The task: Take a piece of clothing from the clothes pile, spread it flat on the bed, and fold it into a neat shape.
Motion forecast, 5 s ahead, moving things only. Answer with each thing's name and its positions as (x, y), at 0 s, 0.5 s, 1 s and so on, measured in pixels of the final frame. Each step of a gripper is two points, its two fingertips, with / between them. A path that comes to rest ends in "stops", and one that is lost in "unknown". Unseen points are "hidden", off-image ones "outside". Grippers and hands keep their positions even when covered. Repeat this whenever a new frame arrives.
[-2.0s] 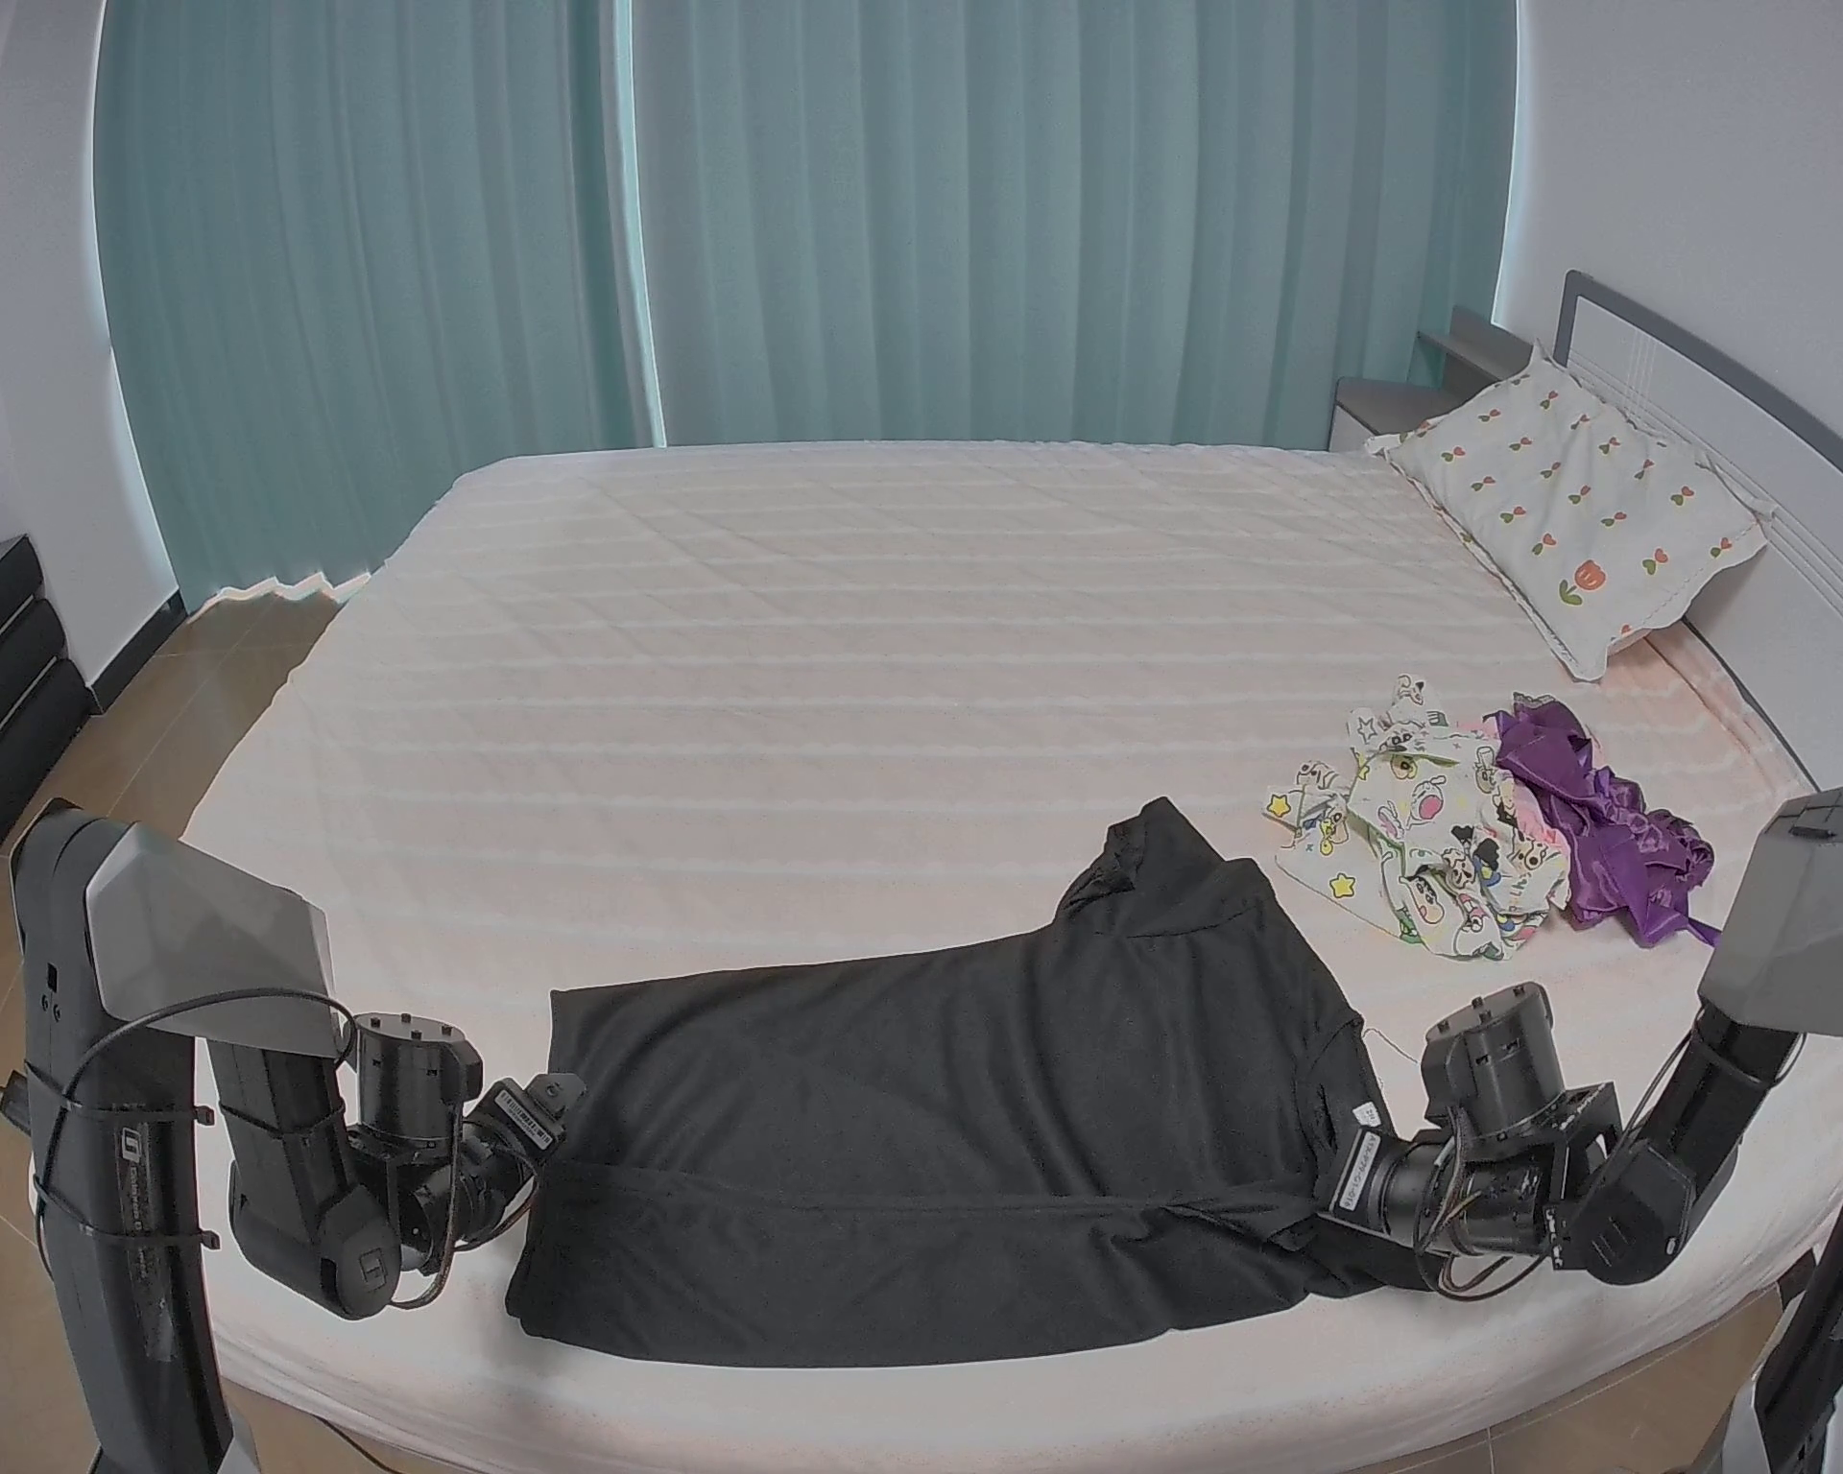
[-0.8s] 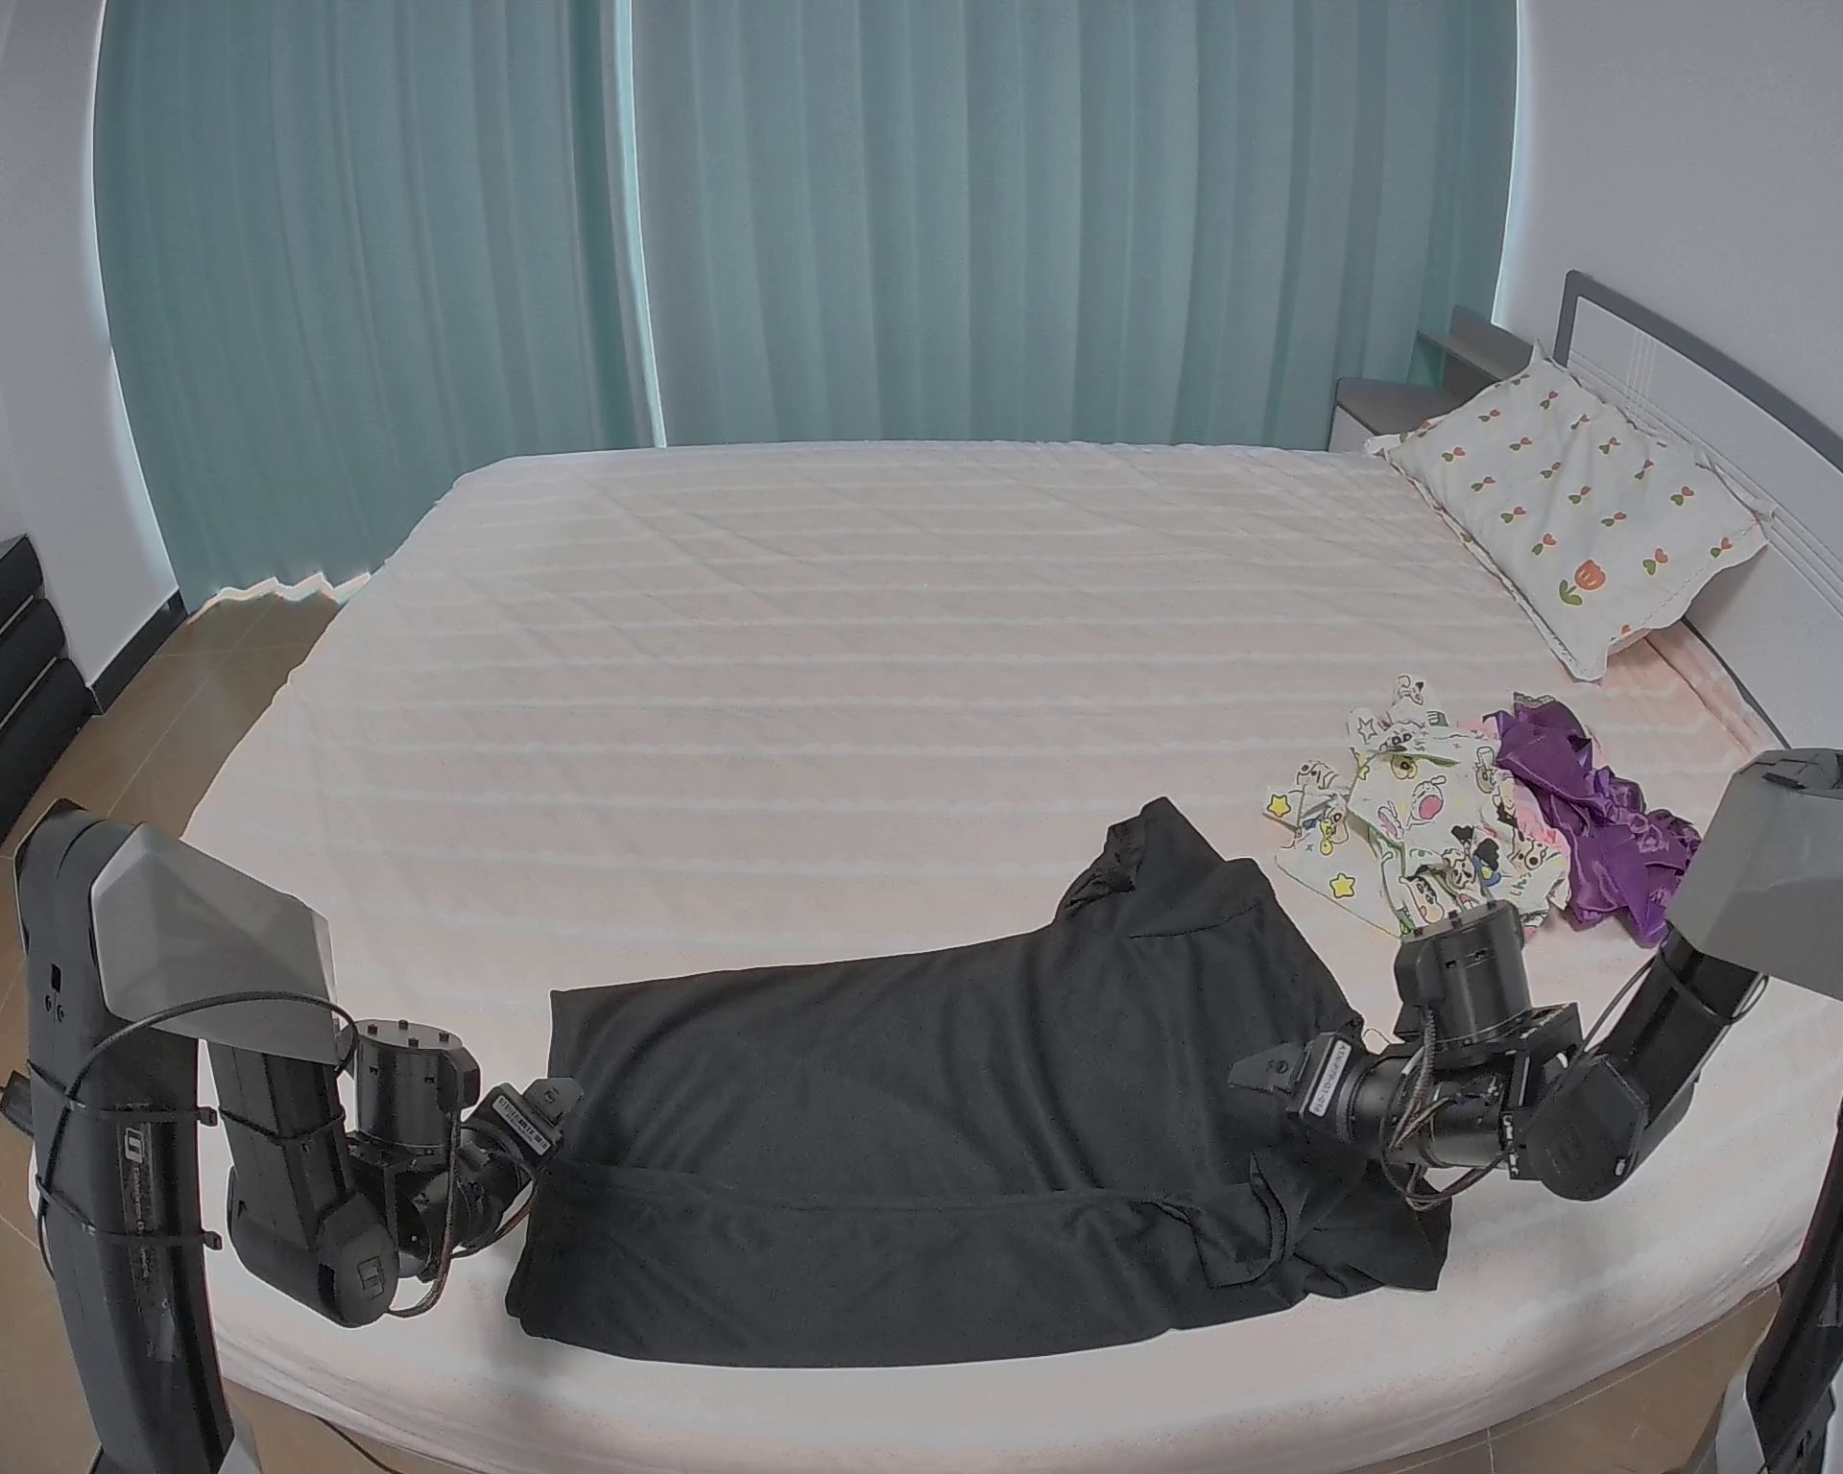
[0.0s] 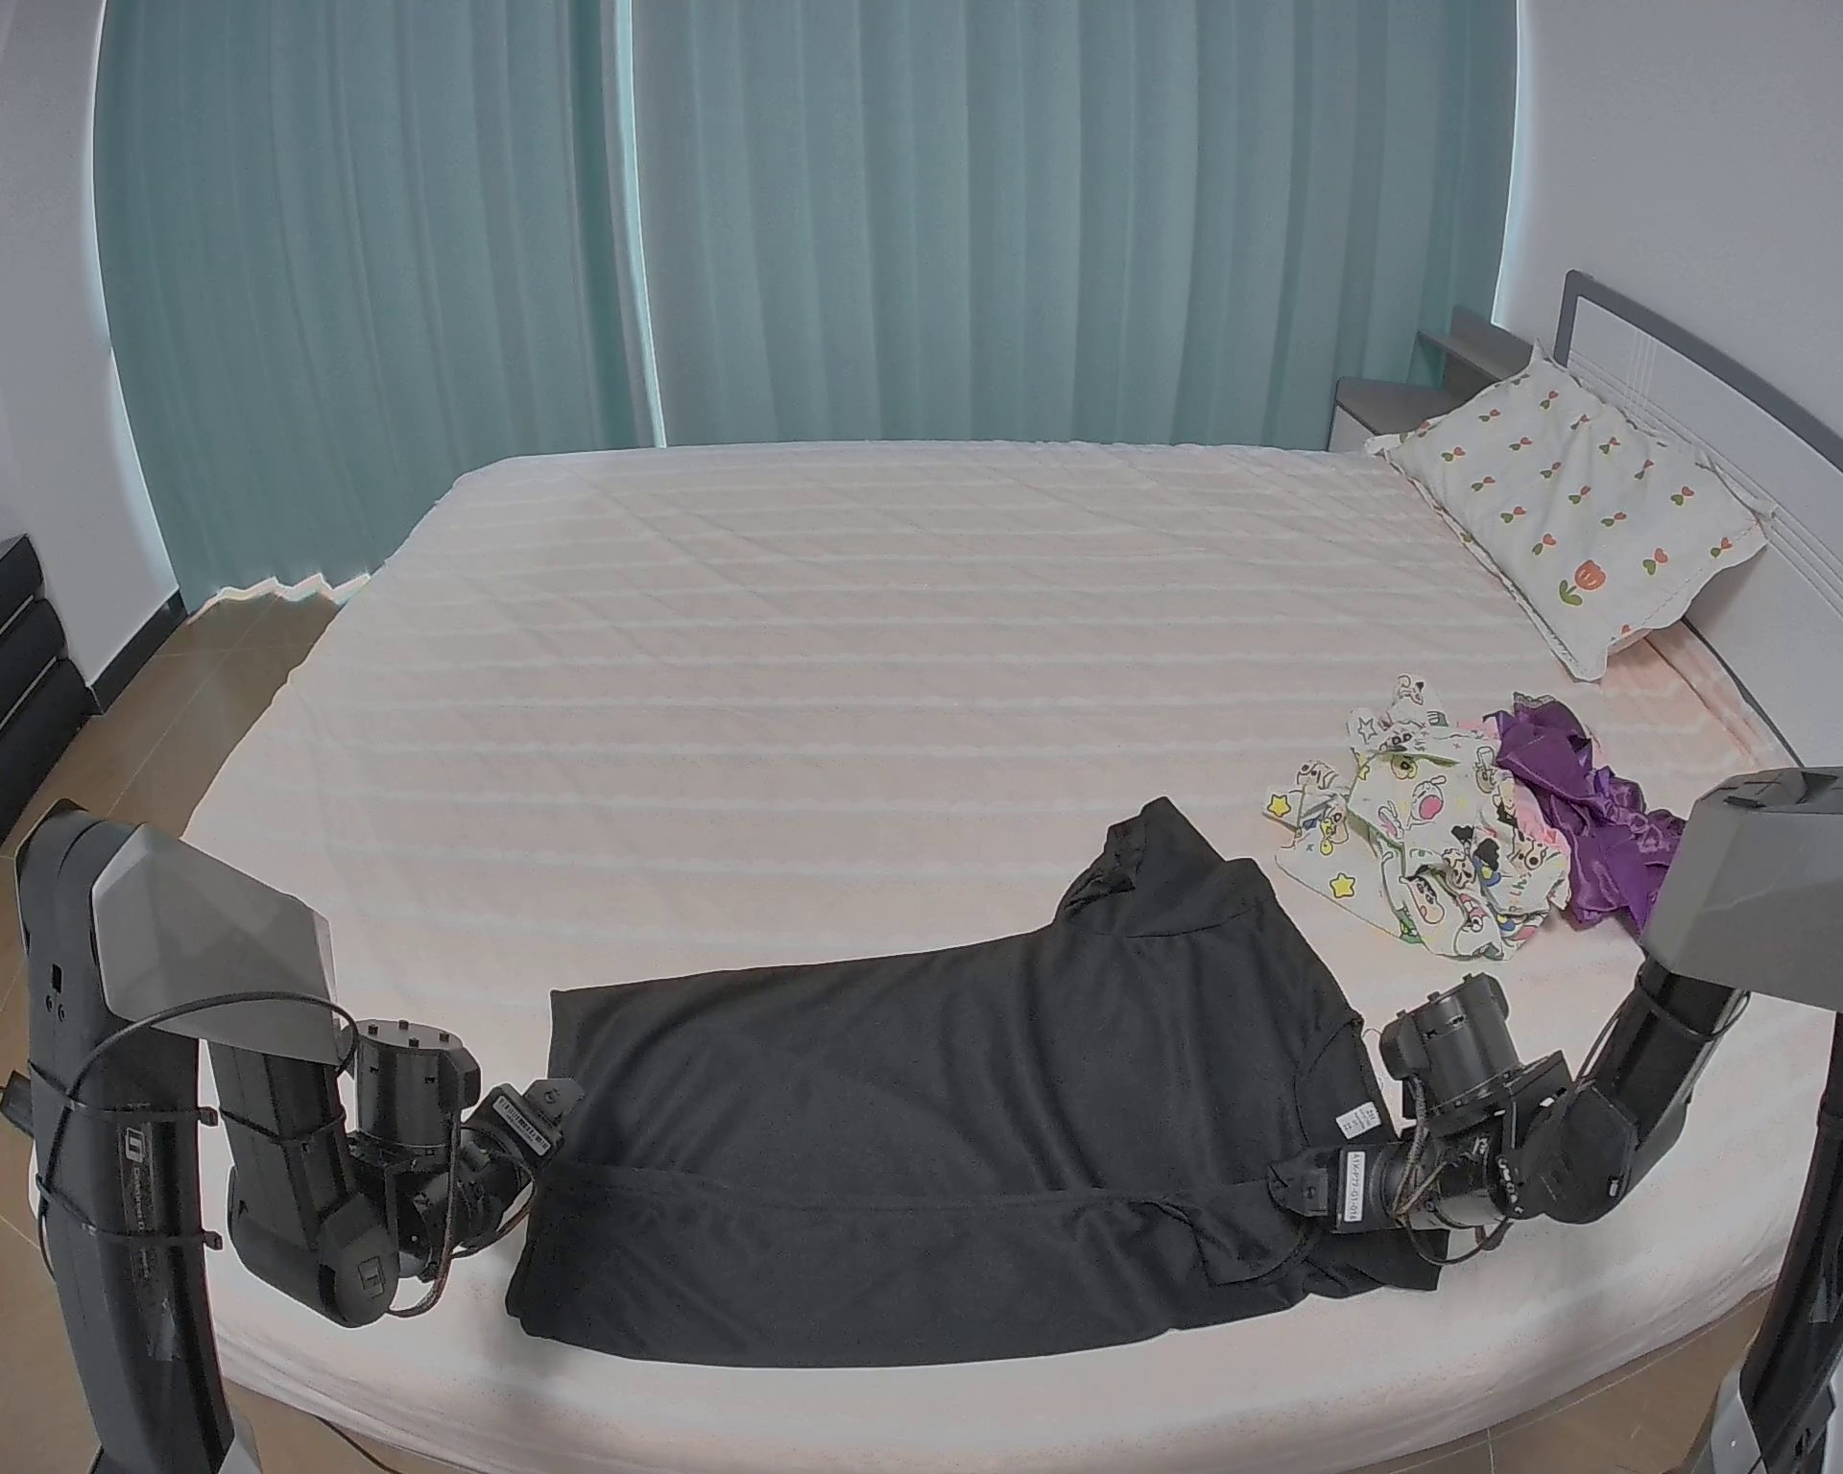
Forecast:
black T-shirt: (996, 1128) (996, 1128) (996, 1128) (996, 1128) (998, 1131) (999, 1131) (999, 1131) (997, 1114) (993, 1082) stops
robot's left gripper: (499, 1175)/(574, 1091) (499, 1176)/(574, 1092) (499, 1176)/(575, 1093) (500, 1176)/(575, 1093) (500, 1178)/(575, 1096) (499, 1180)/(575, 1097) (488, 1151)/(555, 1064) (481, 1185)/(550, 1099) (487, 1212)/(573, 1143) (522, 1163)/(622, 1127) (531, 1174)/(634, 1155)
robot's right gripper: (1294, 1190)/(1418, 1182) (1393, 1289)/(1516, 1268) (1356, 1161)/(1477, 1162) (1276, 1149)/(1402, 1142) (1386, 1269)/(1511, 1247) (1397, 1211)/(1512, 1219) (1331, 1126)/(1422, 1177) (1346, 1130)/(1431, 1182) (1349, 1149)/(1433, 1200) (1342, 1151)/(1426, 1198) (1331, 1167)/(1418, 1210)

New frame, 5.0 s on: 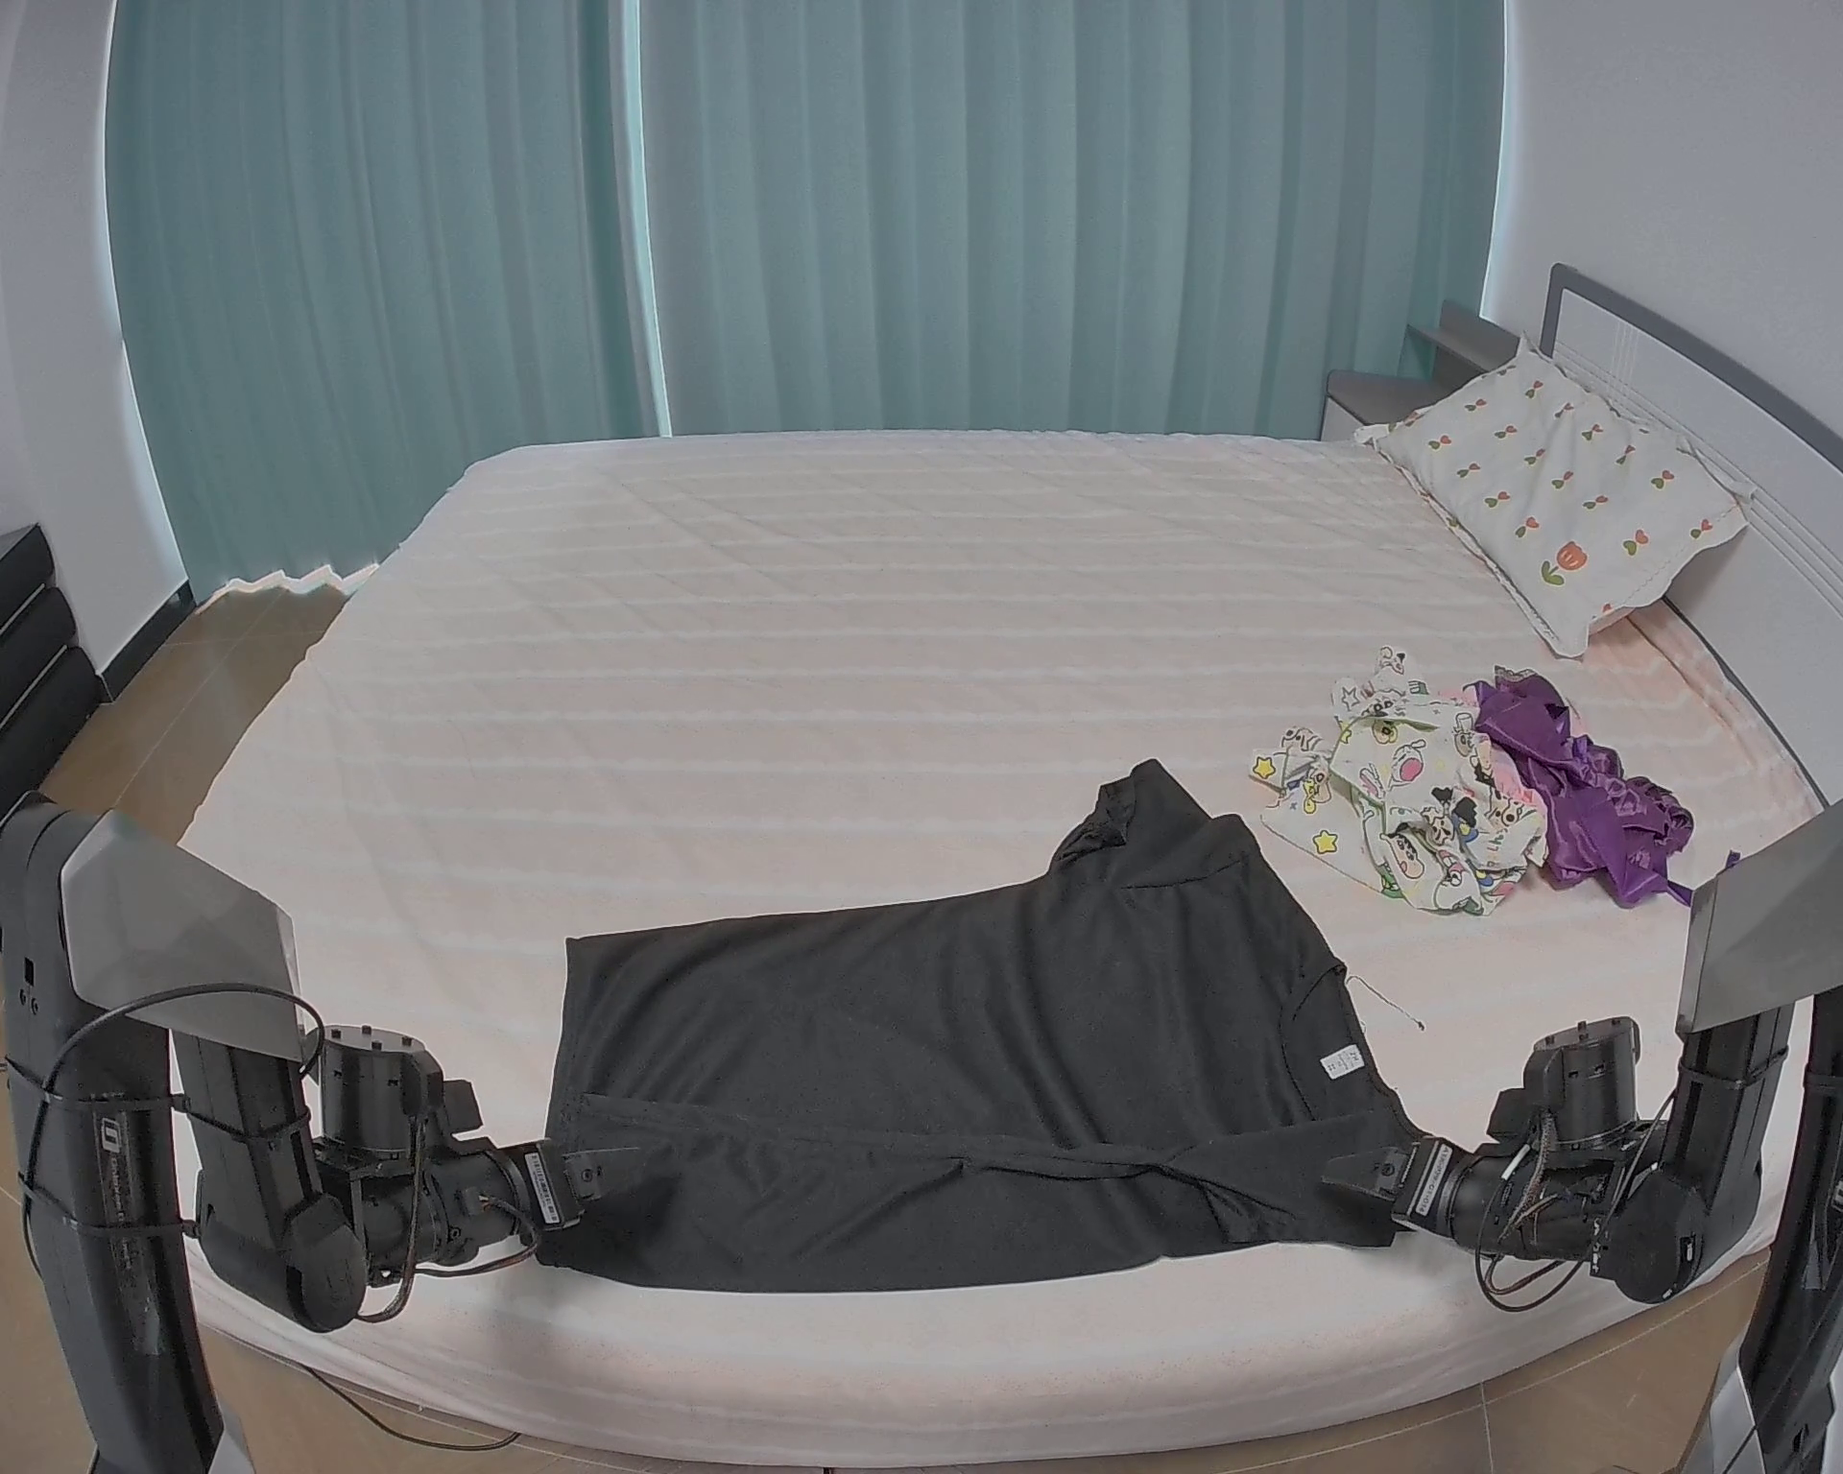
robot's left gripper: (531, 1174)/(634, 1155) (550, 1217)/(561, 1216) (531, 1246)/(539, 1246) (464, 1185)/(570, 1173) (542, 1079)/(641, 1042) (563, 1104)/(665, 1082) (565, 1119)/(666, 1103) (585, 1131)/(624, 1128) (594, 1118)/(601, 1117) stops
robot's right gripper: (1331, 1167)/(1418, 1210) (1329, 1172)/(1416, 1213) (1328, 1175)/(1415, 1216) (1329, 1170)/(1416, 1212) (1323, 1165)/(1410, 1206) (1319, 1179)/(1407, 1216) (1315, 1183)/(1403, 1220) (1325, 1146)/(1409, 1186) (1326, 1079)/(1409, 1103) (1300, 1110)/(1374, 1121) (1346, 1111)/(1351, 1111)

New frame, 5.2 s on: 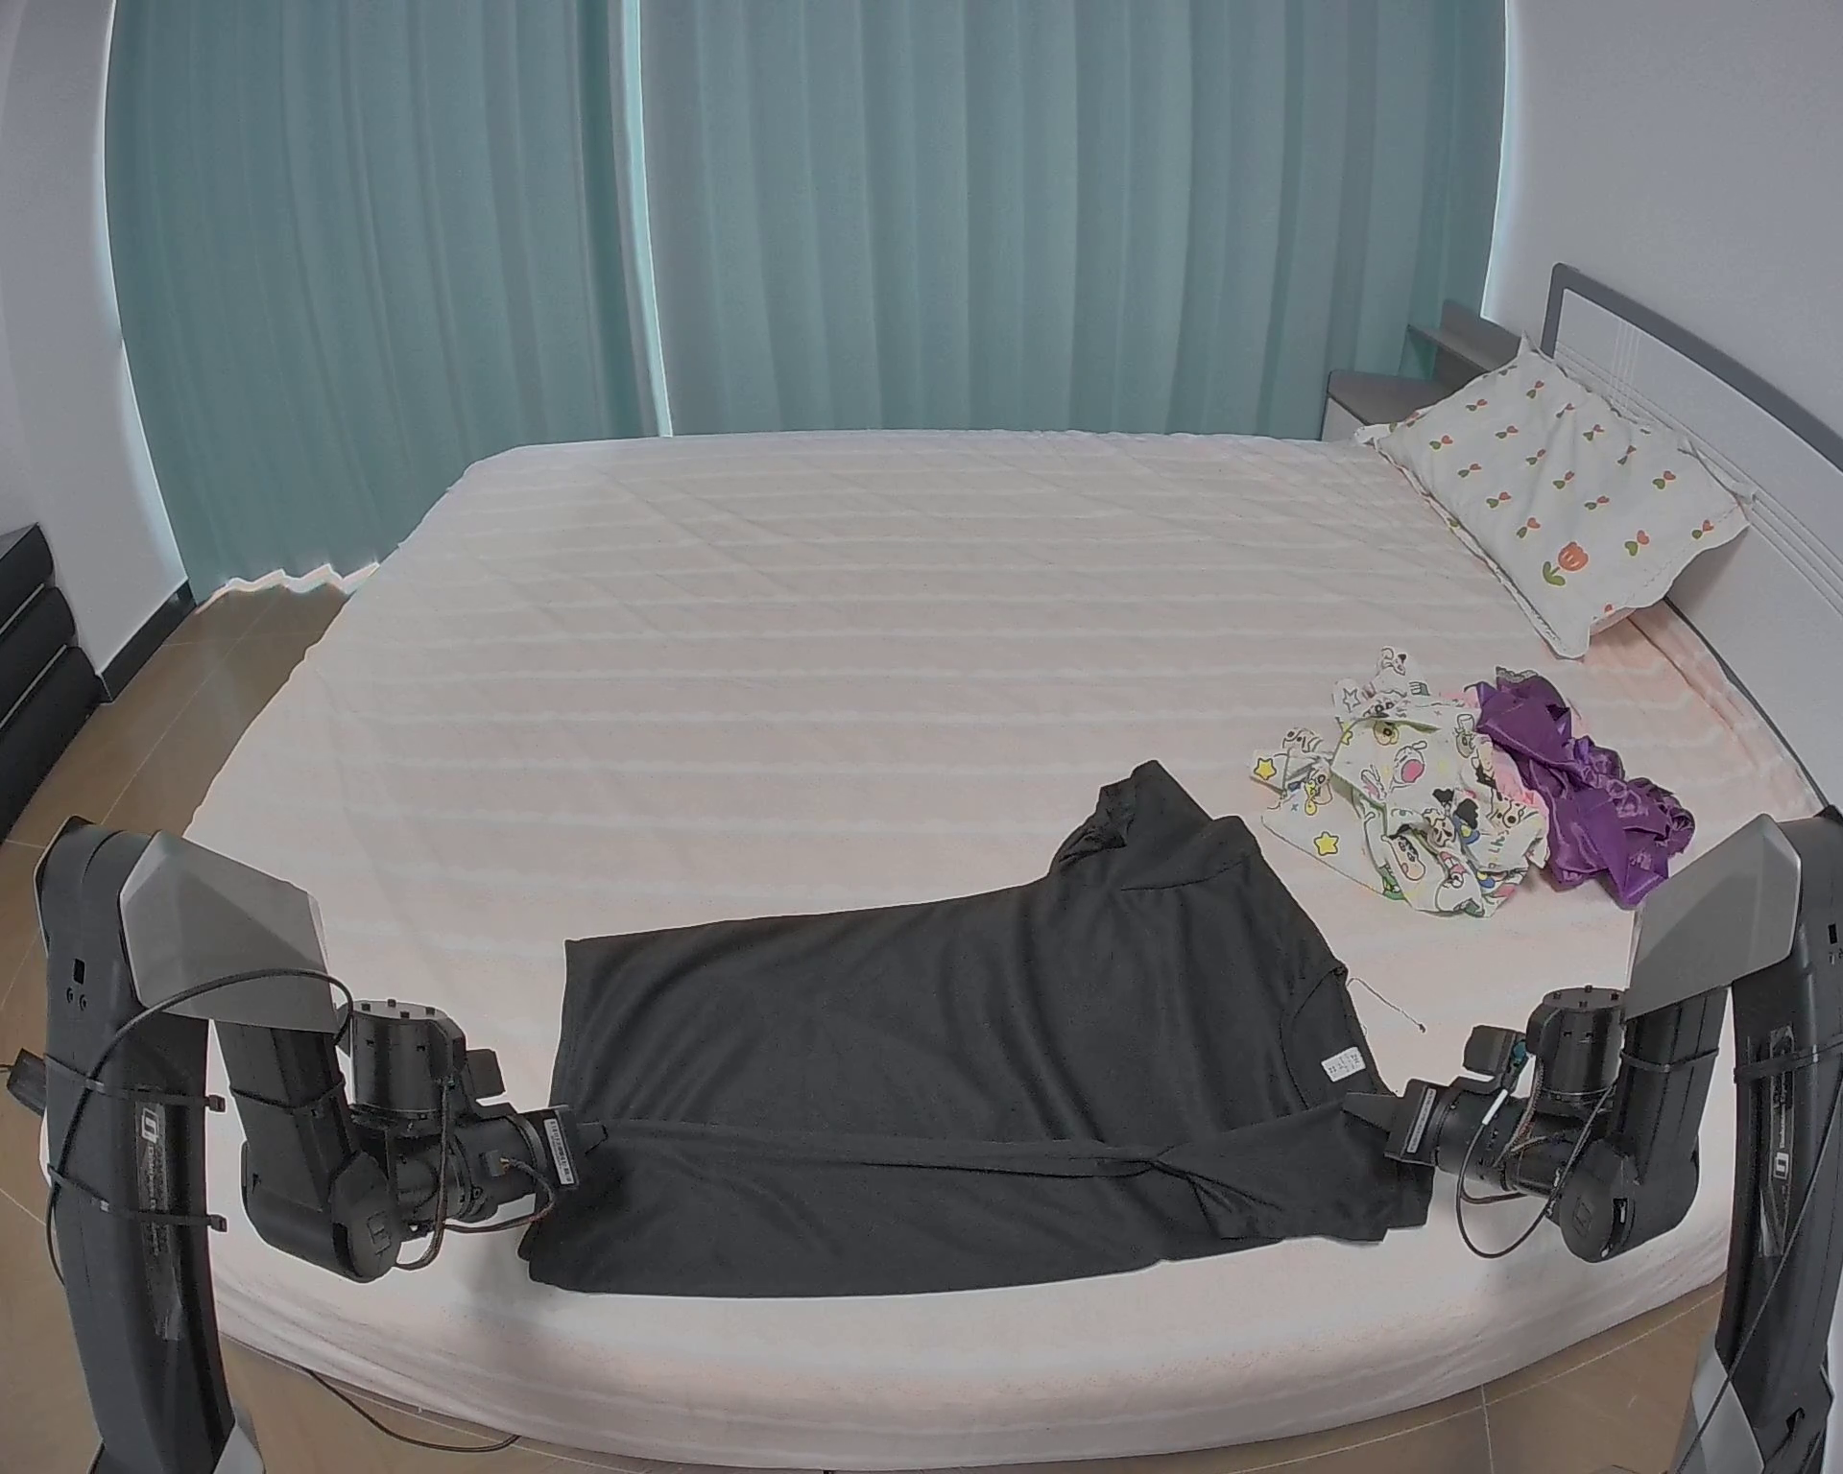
robot's left gripper: (588, 1130)/(595, 1129) (579, 1130)/(586, 1129) (572, 1128)/(579, 1127) (563, 1104)/(570, 1102) (563, 1086)/(569, 1084) (562, 1095)/(569, 1093) (517, 1112)/(613, 1084) (521, 1098)/(584, 1039) (510, 1080)/(567, 1015) stops
robot's right gripper: (1351, 1097)/(1355, 1098) (1352, 1032)/(1356, 1033) (1335, 1032)/(1339, 1033) (1359, 1015)/(1362, 1016) (1352, 1015)/(1356, 1016) (1330, 1026)/(1334, 1027) (1303, 1011)/(1372, 1039) (1315, 930)/(1383, 981) (1338, 970)/(1396, 1055) (1309, 1063)/(1371, 1147) (1302, 1075)/(1365, 1157)

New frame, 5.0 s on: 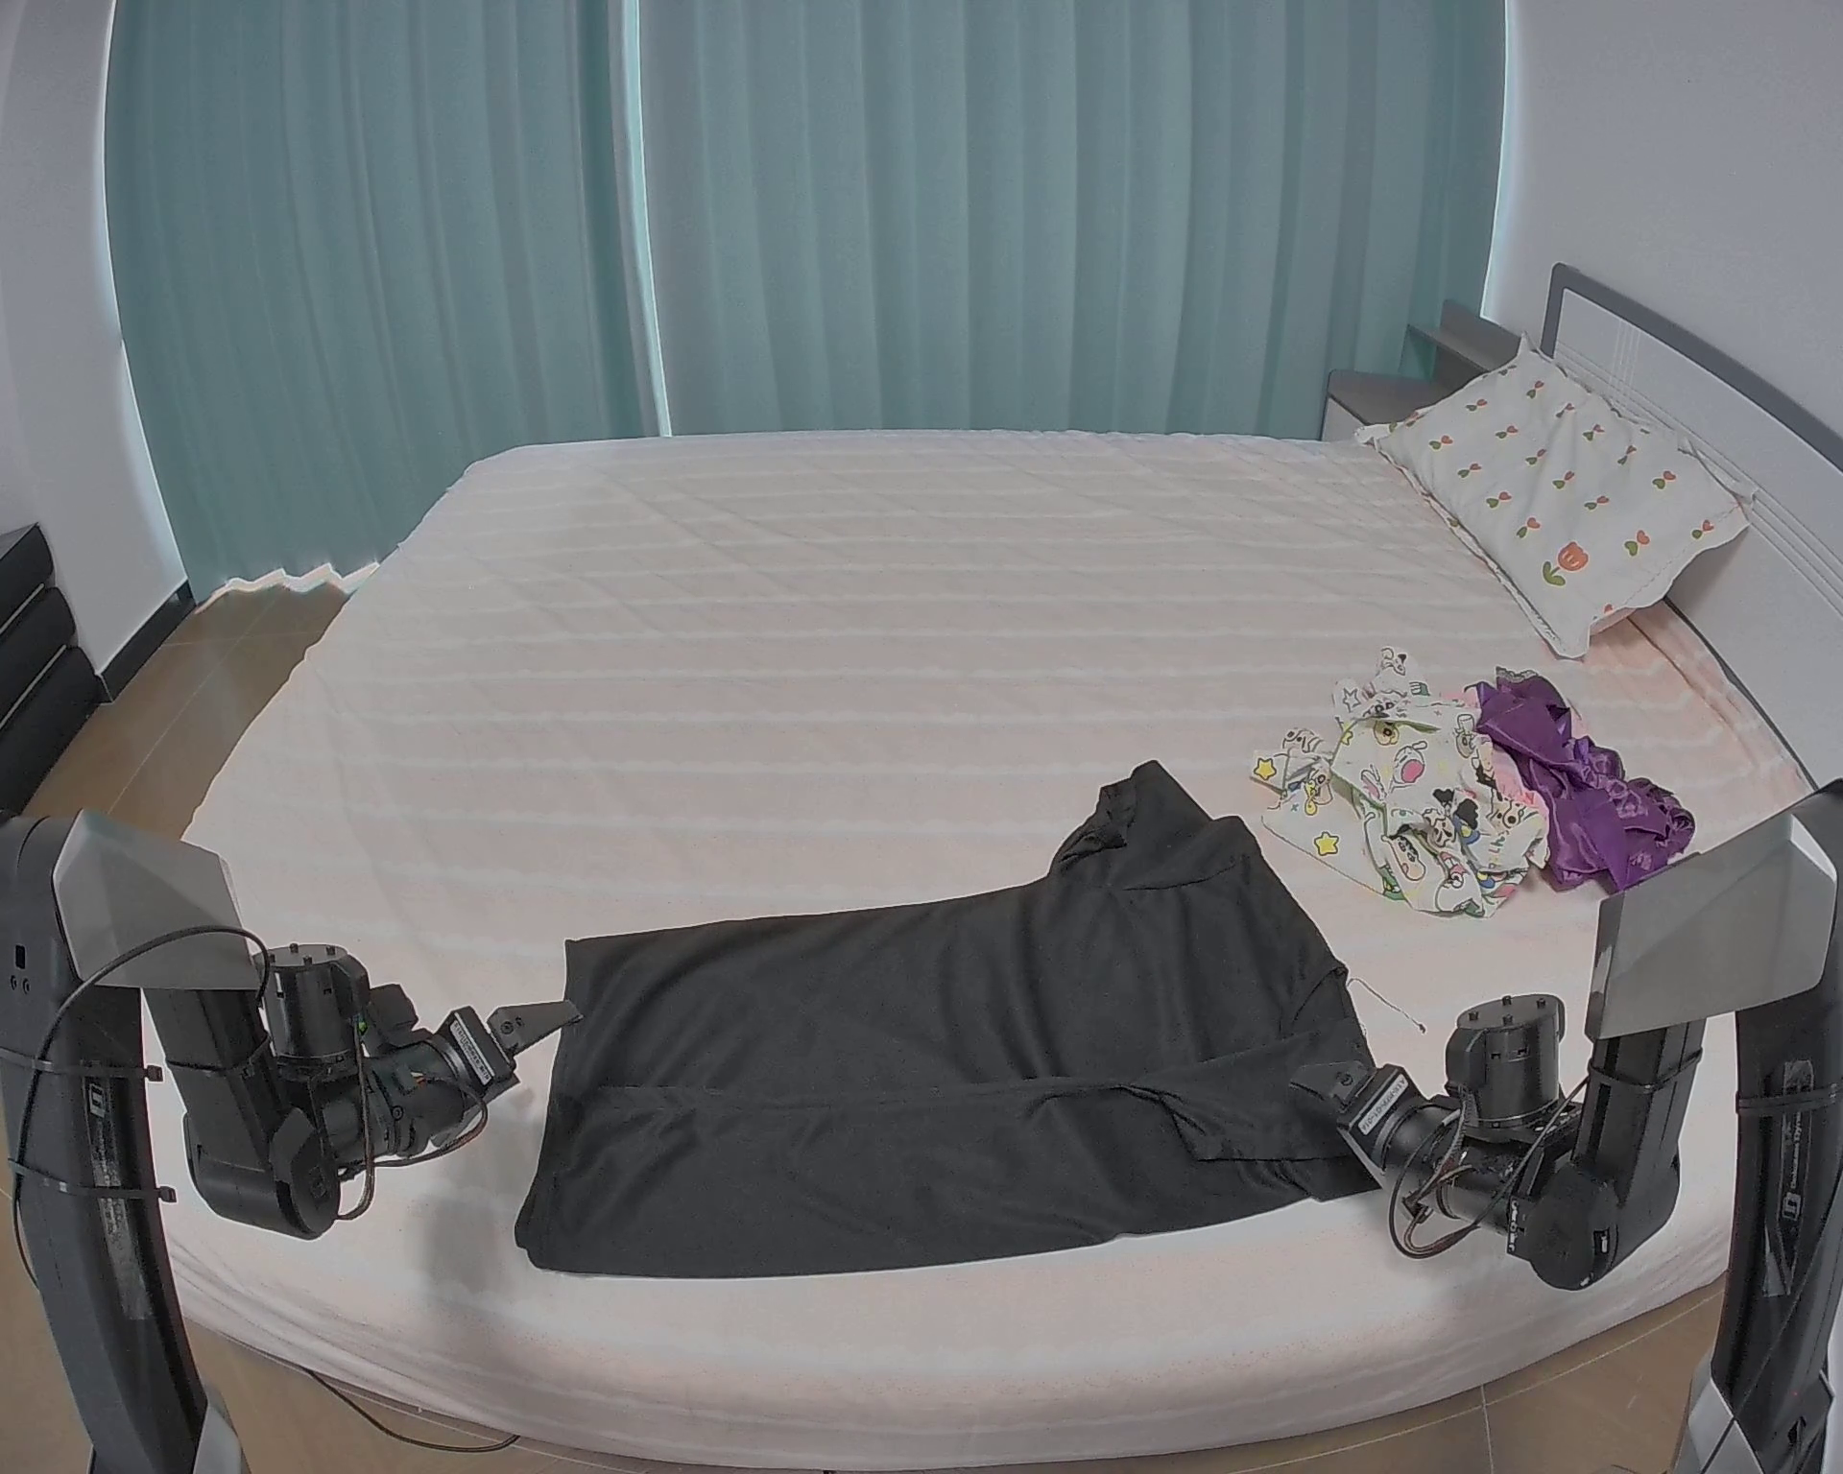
robot's left gripper: (511, 1074)/(570, 1011) (511, 1072)/(570, 1009) (511, 1072)/(570, 1009) (511, 1070)/(570, 1007) (511, 1071)/(570, 1008) (511, 1071)/(570, 1008) (512, 1072)/(572, 1011) (513, 1074)/(573, 1013) (511, 1077)/(575, 1019) (512, 1078)/(576, 1019) (494, 1043)/(553, 972)
robot's right gripper: (1302, 1075)/(1365, 1157) (1320, 1092)/(1336, 1109) (1335, 1109)/(1339, 1113) (1358, 1123)/(1361, 1127) (1356, 1166)/(1390, 1188) (1311, 1058)/(1379, 1116) (1308, 1037)/(1376, 1087) (1316, 1036)/(1358, 1067) (1355, 1023)/(1358, 1026) (1335, 992)/(1381, 1035) (1383, 961)/(1438, 1029)

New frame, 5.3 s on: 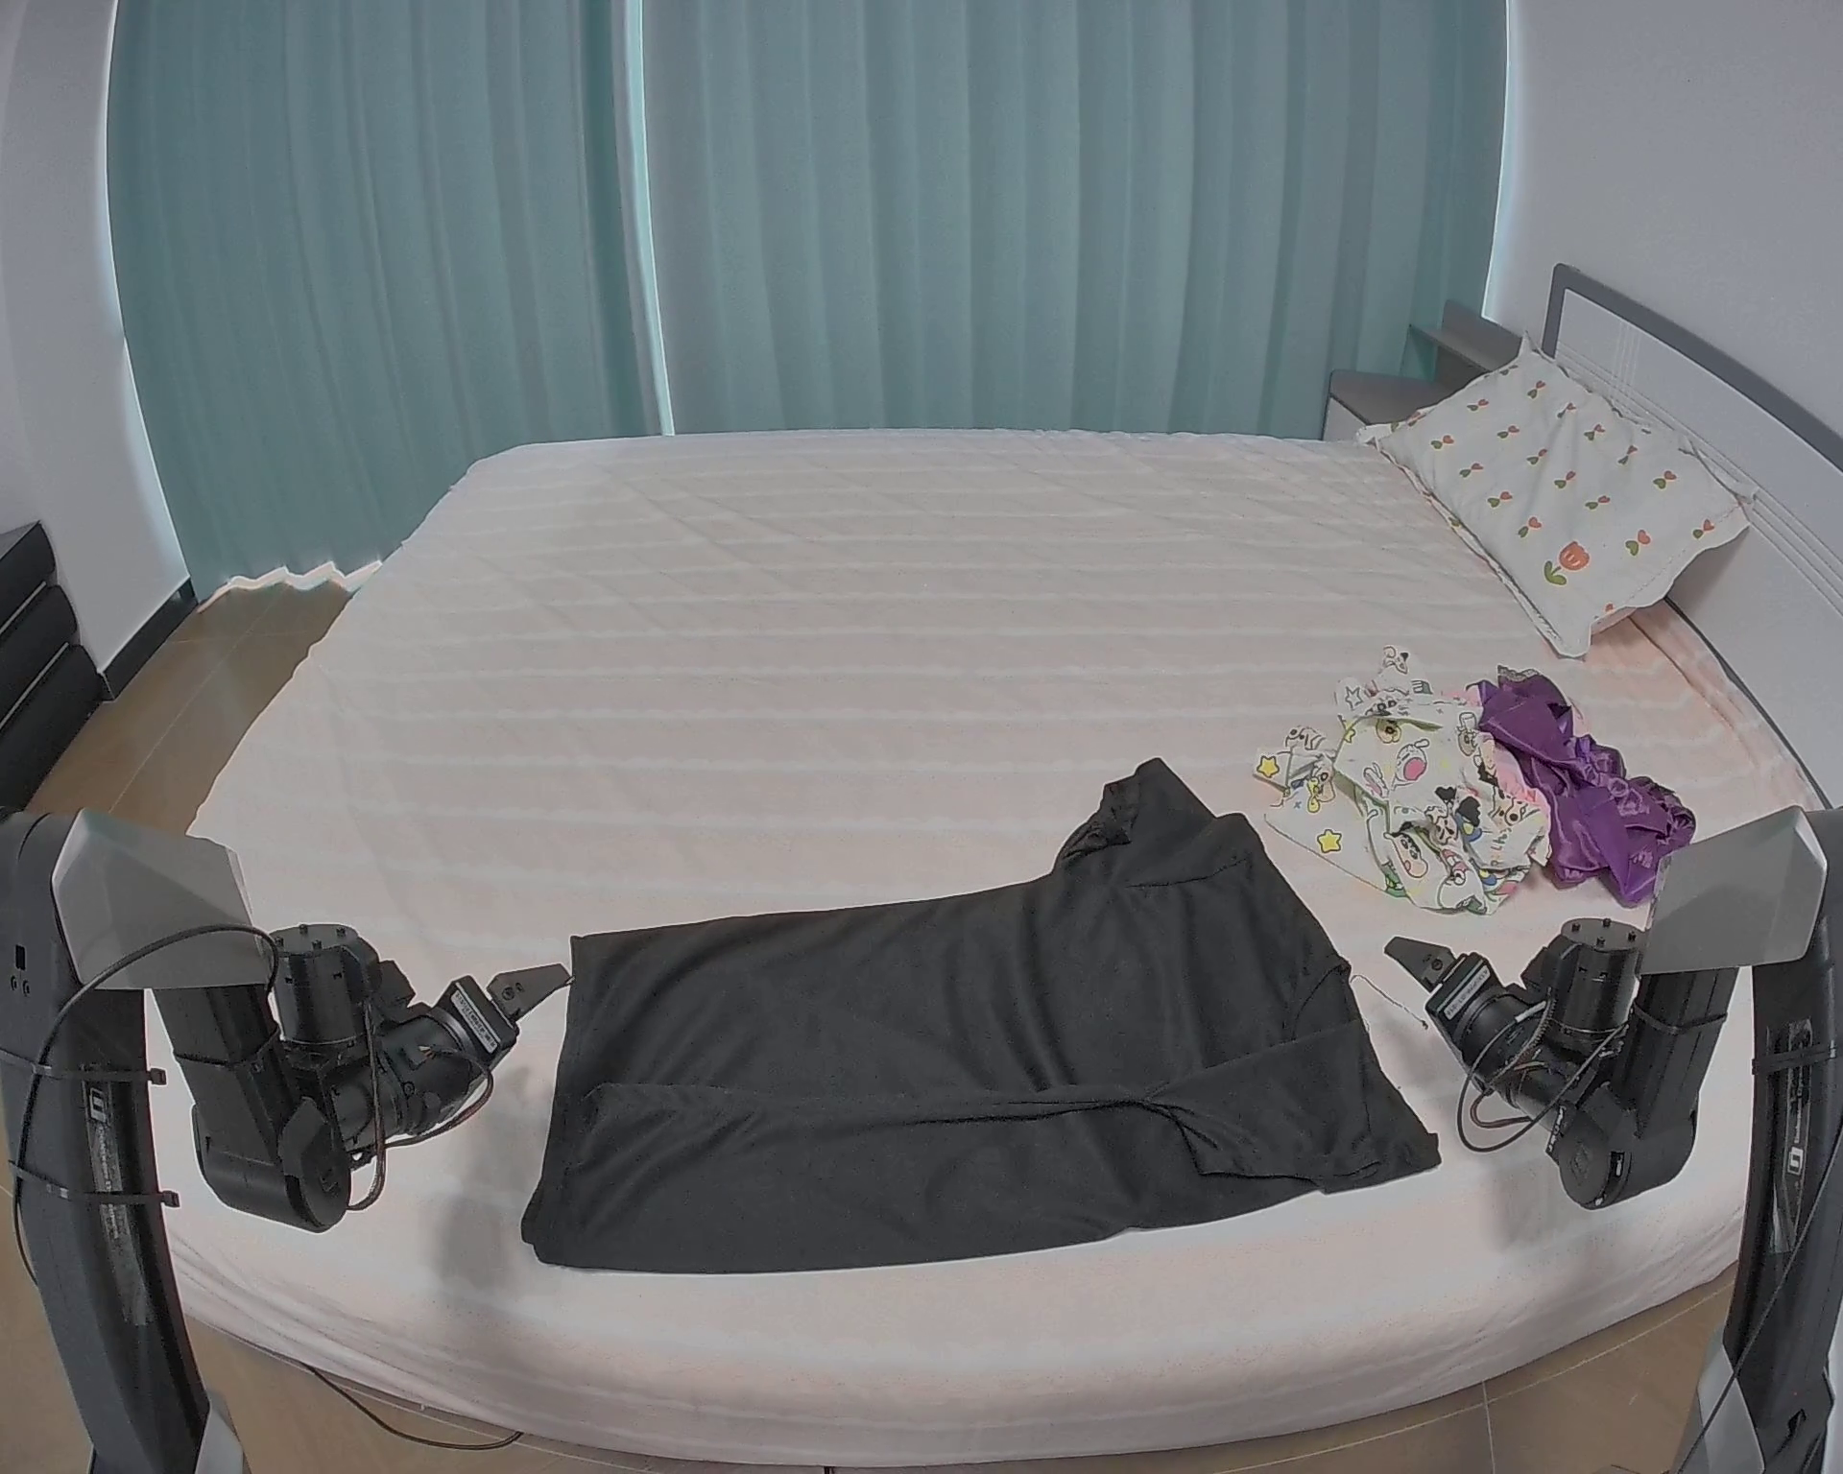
black T-shirt: (991, 1054) (953, 1060) stops
robot's left gripper: (504, 1045)/(565, 975) (507, 1062)/(578, 1006) (491, 1152)/(591, 1160) (454, 1189)/(564, 1211) (494, 1230)/(501, 1232) (475, 1252)/(482, 1254) (440, 1217)/(528, 1248) (432, 1088)/(539, 1077) (501, 1067)/(577, 1008) (528, 1105)/(599, 1067) (534, 1198)/(624, 1196)
robot's right gripper: (1397, 944)/(1445, 1019) (1396, 945)/(1444, 1019) (1391, 954)/(1440, 1027) (1389, 961)/(1440, 1033) (1389, 961)/(1440, 1033) (1388, 962)/(1440, 1034) (1388, 962)/(1439, 1034) (1389, 960)/(1440, 1031) (1387, 963)/(1439, 1034) (1379, 972)/(1431, 1043) (1372, 979)/(1426, 1050)

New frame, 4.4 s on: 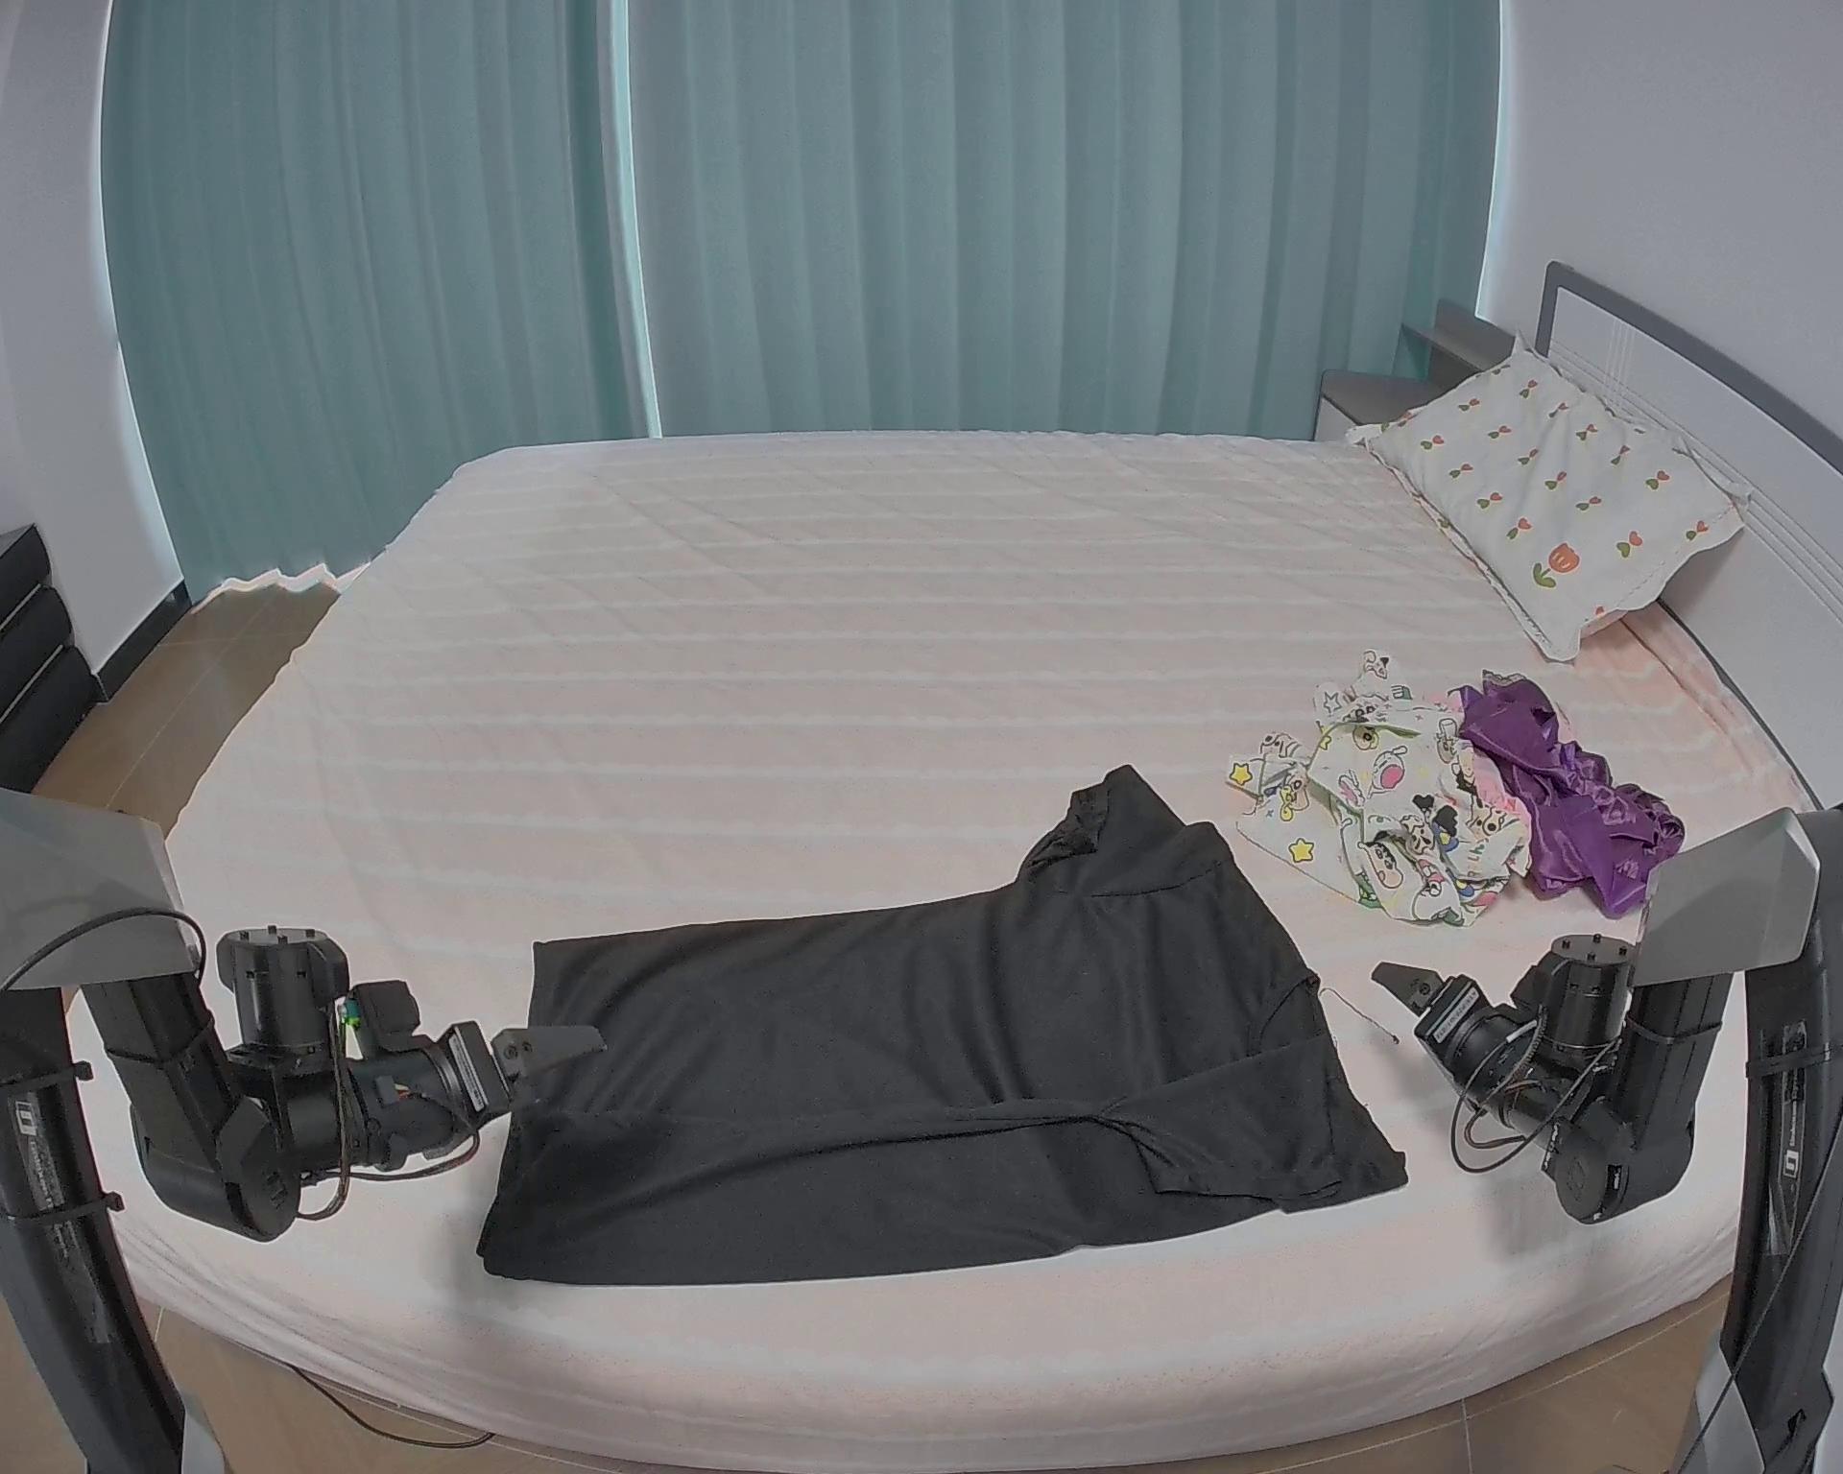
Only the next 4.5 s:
black T-shirt: (950, 1065) (950, 1065) (950, 1068) (950, 1068) (950, 1078) (950, 1128) (956, 1172) (1002, 1175) stops
robot's left gripper: (527, 1091)/(593, 1038) (529, 1176)/(617, 1170) (538, 1223)/(628, 1222) (513, 1179)/(584, 1144) (493, 1128)/(551, 1072) (484, 1105)/(540, 1046) (473, 1094)/(528, 1024) (486, 1097)/(545, 1030) (514, 1042)/(593, 991) (540, 1066)/(627, 1024)
robot's right gripper: (1381, 970)/(1434, 1041) (1372, 978)/(1426, 1049) (1367, 980)/(1421, 1050) (1366, 979)/(1420, 1049) (1365, 978)/(1420, 1048) (1360, 982)/(1415, 1051) (1356, 985)/(1412, 1054) stops

